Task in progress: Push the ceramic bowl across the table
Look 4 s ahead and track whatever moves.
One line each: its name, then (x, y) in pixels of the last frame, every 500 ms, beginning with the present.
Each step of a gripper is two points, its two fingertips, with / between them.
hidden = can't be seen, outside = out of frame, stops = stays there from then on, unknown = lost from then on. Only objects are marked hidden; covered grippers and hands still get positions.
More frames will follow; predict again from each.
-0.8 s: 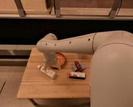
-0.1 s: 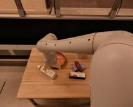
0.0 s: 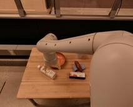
orange ceramic bowl: (56, 60) (56, 60) (56, 60) (56, 60) (56, 60) (56, 60) (56, 60) (56, 60) (55, 57)
robot's right gripper: (47, 71)/(60, 69) (47, 71)/(60, 69) (50, 71)/(57, 70) (56, 67)/(57, 67) (63, 67)/(64, 67) (63, 67)/(64, 67) (62, 73)/(63, 73) (60, 72)/(60, 72) (59, 67)/(60, 67)

